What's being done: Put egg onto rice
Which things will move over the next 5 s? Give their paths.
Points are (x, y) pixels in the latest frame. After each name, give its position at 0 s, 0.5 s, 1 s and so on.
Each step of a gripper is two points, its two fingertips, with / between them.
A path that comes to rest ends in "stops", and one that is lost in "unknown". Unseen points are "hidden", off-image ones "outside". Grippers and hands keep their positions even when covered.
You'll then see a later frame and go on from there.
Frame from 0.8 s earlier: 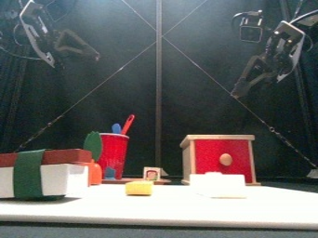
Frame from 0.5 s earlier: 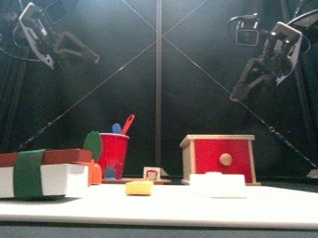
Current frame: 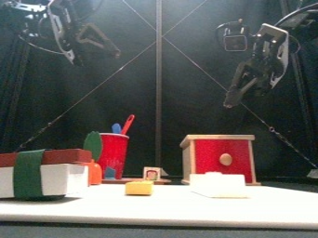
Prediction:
yellow toy egg block: (139, 188) (139, 188) (139, 188) (139, 188) (139, 188) (139, 188) (139, 188) (139, 188) (160, 174) (186, 156) (207, 159)
left gripper: (117, 57)/(119, 53) (146, 85)/(152, 59) (163, 93)/(175, 62) (141, 123)/(160, 102) (131, 143)/(161, 127) (121, 163)/(161, 152) (113, 182)/(160, 173) (119, 190)/(166, 182) (143, 179)/(182, 170) (172, 165)/(200, 152) (191, 168)/(217, 154)
right gripper: (225, 105)/(229, 107) (230, 111)/(234, 113) (238, 122)/(242, 123) (240, 124)/(245, 125) (244, 127)/(249, 129) (248, 131)/(252, 132) (249, 133)/(254, 134) (253, 136)/(257, 137) (256, 138)/(260, 139) (258, 140)/(263, 141) (261, 146)/(267, 148)

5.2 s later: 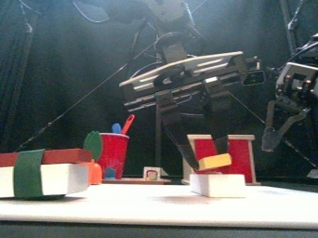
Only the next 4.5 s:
yellow toy egg block: (215, 162) (221, 165) (221, 167) (217, 167) (212, 166) stops
white toy rice block: (218, 185) (218, 185) (218, 185) (215, 185) (210, 185) stops
left gripper: (197, 171)/(224, 157) (203, 173)/(229, 160) (202, 174)/(229, 162) (198, 174)/(242, 162) (195, 170)/(240, 156) (173, 145)/(215, 134) (163, 113)/(191, 104) (144, 84)/(156, 68) (106, 68)/(101, 49) (92, 63)/(81, 43)
right gripper: (263, 150)/(268, 151) (265, 159)/(271, 159) (264, 158)/(270, 159) (263, 157)/(269, 158) (263, 157)/(268, 158) (263, 157)/(268, 158) (262, 145)/(268, 146) (260, 121)/(265, 122) (247, 100)/(251, 102) (242, 97)/(247, 99)

